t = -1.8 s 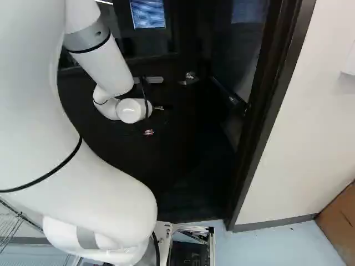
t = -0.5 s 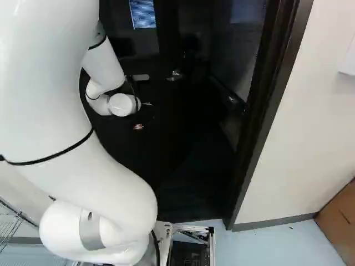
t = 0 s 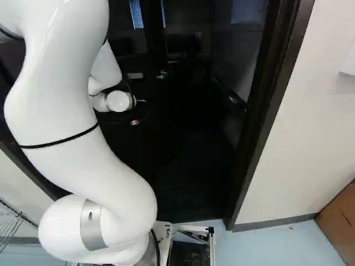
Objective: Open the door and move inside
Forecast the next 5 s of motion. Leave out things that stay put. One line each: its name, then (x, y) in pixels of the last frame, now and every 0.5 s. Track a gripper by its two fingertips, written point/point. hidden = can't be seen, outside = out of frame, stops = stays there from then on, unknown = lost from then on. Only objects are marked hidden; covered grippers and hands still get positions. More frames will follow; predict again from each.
dark wooden door with window: (101, 102) (94, 101) (88, 101) (83, 102) (78, 103) (73, 103) (69, 104) (67, 104) stops
black robot gripper: (131, 92)/(137, 92) (127, 90)/(133, 90) (121, 89)/(127, 89) (116, 89)/(121, 89) (111, 89)/(117, 89) (107, 89)/(113, 89) (103, 89)/(108, 89) (104, 89)/(110, 89) (107, 89)/(113, 89) (112, 89)/(117, 89) (118, 89)/(123, 89)

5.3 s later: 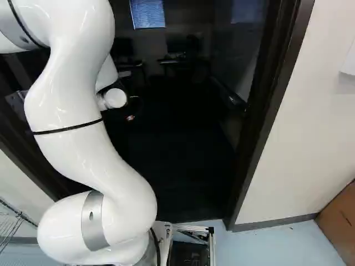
dark wooden door with window: (65, 105) (65, 105) (65, 105) (65, 105) (65, 105) (65, 105) (66, 105) (66, 106) (63, 115) (59, 125) (55, 136)
black robot gripper: (121, 90)/(127, 90) (125, 91)/(131, 91) (129, 93)/(135, 93) (135, 96)/(141, 96) (142, 98)/(148, 98) (145, 99)/(152, 99) (147, 99)/(154, 99) stops

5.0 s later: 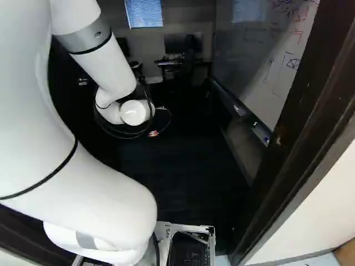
dark wooden door with window: (55, 136) (54, 143) (52, 151) (50, 158) (46, 166) (42, 176) (39, 189) (36, 201) (34, 209) (32, 215) (32, 216)

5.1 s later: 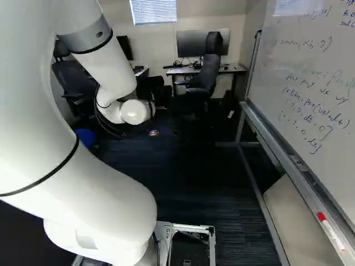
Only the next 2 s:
black robot gripper: (149, 99)/(156, 99) (150, 102)/(157, 102) (150, 110)/(157, 110) (150, 116)/(158, 116) (150, 121)/(158, 121)

